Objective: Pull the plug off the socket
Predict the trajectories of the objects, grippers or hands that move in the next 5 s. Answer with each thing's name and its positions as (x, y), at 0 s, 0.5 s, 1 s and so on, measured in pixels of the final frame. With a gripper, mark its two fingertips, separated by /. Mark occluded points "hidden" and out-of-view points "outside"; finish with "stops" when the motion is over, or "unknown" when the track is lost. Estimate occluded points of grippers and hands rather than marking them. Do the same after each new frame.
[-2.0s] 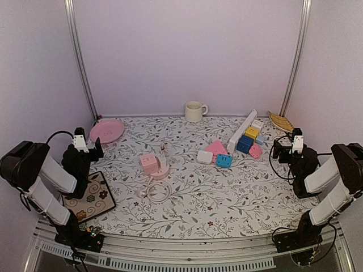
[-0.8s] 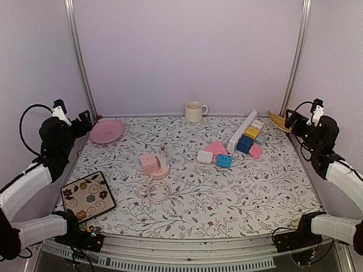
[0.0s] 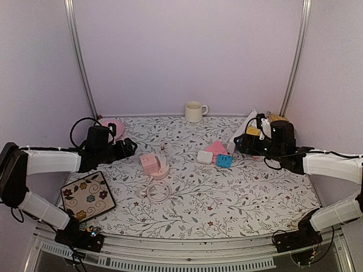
pink cube adapter: (149, 163) (150, 164) (160, 173) (168, 185) (169, 186) (168, 186) (167, 186) (167, 186) (169, 186) stops
round pink socket with cord: (159, 172) (159, 172) (170, 180) (178, 193) (179, 194) (178, 194) (177, 193) (176, 193) (177, 192) stops
white charger plug with thin cable: (162, 161) (163, 161) (173, 169) (182, 182) (183, 183) hidden hidden hidden hidden hidden hidden
robot's left gripper: (121, 152)/(137, 146) (136, 160)/(152, 156) (154, 166)/(166, 164) (161, 179)/(174, 176) (155, 175)/(168, 171) (154, 176)/(167, 173) (152, 175)/(165, 174) (155, 182)/(167, 181) (157, 181)/(168, 179) (160, 179)/(170, 176) (160, 177)/(172, 174)
robot's right gripper: (234, 140)/(252, 142) (202, 149)/(221, 147) (182, 155)/(202, 152) (179, 173)/(196, 168) (176, 177)/(191, 173) (178, 180)/(191, 177) (174, 181)/(184, 178) (176, 184)/(187, 180) (177, 186)/(185, 183) (180, 182)/(186, 179) (181, 181)/(188, 178)

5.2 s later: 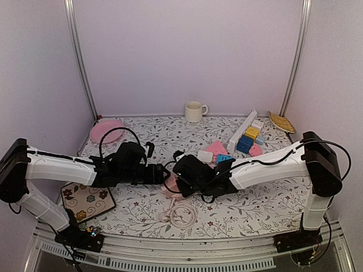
pink cube adapter: (171, 185) (172, 188) (175, 190) (176, 192) (175, 192) (170, 191) (167, 190) (168, 192) (168, 192) (168, 191) (168, 185)
round pink socket with cord: (179, 190) (182, 194) (185, 197) (185, 198) (184, 198) (179, 197) (175, 197) (175, 198) (175, 198) (176, 197) (177, 194)
robot's left gripper: (156, 175)/(170, 174) (160, 179)/(174, 189) (172, 183)/(185, 198) (172, 185)/(183, 198) (174, 187)/(183, 198) (167, 185)/(177, 195) (163, 184)/(173, 192) (164, 186)/(174, 197) (161, 183)/(171, 193) (166, 186)/(175, 198) (165, 175)/(174, 182)
robot's right gripper: (180, 182)/(186, 178) (184, 184)/(190, 180) (186, 187)/(191, 183) (188, 189)/(193, 185) (188, 189)/(193, 185) (181, 189)/(187, 185) (178, 188)/(184, 184) (178, 189)/(183, 186) (177, 189)/(182, 185) (178, 189)/(184, 185) (182, 185)/(187, 182)

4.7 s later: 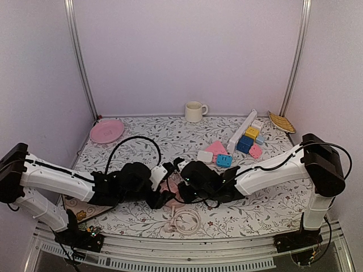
pink cube adapter: (168, 190) (168, 180) (159, 169) (145, 159) (133, 160) hidden hidden hidden hidden hidden hidden
round pink socket with cord: (176, 197) (179, 192) (182, 191) (185, 192) (185, 188) (183, 180) (183, 175) (183, 171) stops
robot's left gripper: (165, 184)/(175, 195) (169, 178)/(178, 186) (143, 160)/(154, 161) (136, 152)/(152, 149) (140, 155)/(155, 154) (161, 178)/(172, 174) (172, 176)/(178, 171) (177, 172)/(180, 169) stops
robot's right gripper: (179, 188)/(185, 184) (183, 184)/(189, 181) (187, 184)/(193, 181) (191, 184)/(197, 181) (192, 180)/(198, 177) (190, 172)/(196, 170) (185, 170)/(192, 168) (189, 168)/(195, 166) stops

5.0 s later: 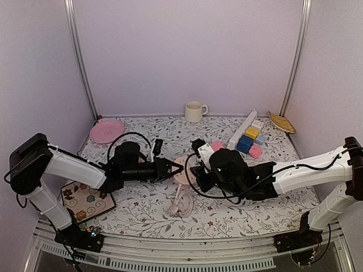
round pink socket with cord: (184, 171) (184, 169) (172, 176) (164, 149) (161, 142) (149, 139) stops
white charger plug with thin cable: hidden hidden (173, 146) (225, 151) (263, 171) (261, 175) (263, 179) stops
pink triangular socket: (216, 152) (216, 152) (216, 152) (216, 152) (216, 152) (216, 152) (216, 152) (216, 152) (216, 152) (216, 152) (207, 164)
white square plug adapter: hidden hidden hidden (205, 157) (205, 157) (205, 157) (205, 157) (205, 157) (205, 157) (205, 157) (198, 162)
bright blue plug adapter: hidden hidden hidden (223, 161) (223, 161) (223, 161) (223, 161) (223, 161) (223, 161) (223, 161) (197, 171)
robot's left gripper: (178, 171)/(181, 169) (177, 169)/(181, 168) (164, 176)/(168, 174) (157, 150)/(161, 148) (155, 141)/(159, 139) (140, 139)/(147, 135) (131, 129)/(144, 121) (129, 131)/(143, 124) (142, 148)/(157, 144) (147, 155)/(162, 151) (146, 157)/(161, 153)
robot's right gripper: (189, 170)/(196, 166) (189, 170)/(195, 165) (173, 151)/(180, 146) (223, 150)/(228, 150) (259, 167)/(264, 170) (263, 167)/(269, 171) (262, 160)/(275, 169) (266, 148)/(282, 157) (237, 152)/(254, 156) (214, 150)/(230, 152) (189, 171)/(207, 168)

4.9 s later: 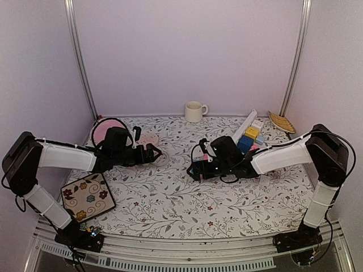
pink triangular socket: (208, 163) (205, 168) (202, 168) (203, 168) (205, 166) hidden hidden (219, 156) (221, 156) (212, 164) (197, 177)
white square plug adapter: (198, 162) hidden hidden hidden hidden hidden hidden (206, 155) (209, 154) (199, 159) (182, 168)
bright blue plug adapter: (197, 171) (199, 169) hidden hidden hidden hidden hidden hidden (229, 155) (218, 164) (201, 177)
robot's left gripper: (146, 157)/(161, 153) (145, 158)/(161, 154) (144, 160)/(159, 156) (144, 160)/(159, 156) (144, 160)/(159, 156) (143, 161)/(159, 157) (143, 161)/(158, 156) (143, 161)/(158, 156) (143, 160)/(158, 156) (147, 160)/(161, 155) (158, 175)/(169, 166)
robot's right gripper: (189, 171)/(207, 167) (189, 161)/(210, 155) (188, 169)/(207, 158) (196, 167)/(209, 158) (198, 162)/(206, 157) (204, 162)/(213, 158) (207, 158)/(216, 155) (213, 154)/(221, 151) (217, 152)/(224, 149) (213, 153)/(217, 151) (193, 169)/(197, 167)

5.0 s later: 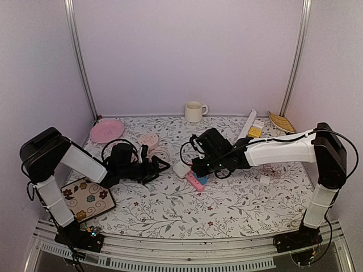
bright blue plug adapter: (200, 177) (200, 177) (199, 178) (197, 179) (196, 180) (194, 180) (194, 181) (196, 172) (210, 168) (238, 180) (239, 186)
robot's left gripper: (159, 175)/(170, 166) (168, 179)/(177, 170) (170, 177)/(178, 169) (171, 177)/(178, 170) (171, 178)/(178, 170) (176, 179)/(182, 171) (179, 177)/(182, 172) (177, 175)/(181, 171) stops
robot's right gripper: (193, 169)/(196, 168) (193, 173)/(201, 170) (193, 176)/(200, 174) (192, 178)/(196, 177) (193, 178)/(196, 178) (191, 178)/(194, 178) (191, 180)/(194, 180) (189, 164)/(191, 164) (216, 161)/(219, 161) (235, 180)/(239, 180) (231, 180)/(241, 178)

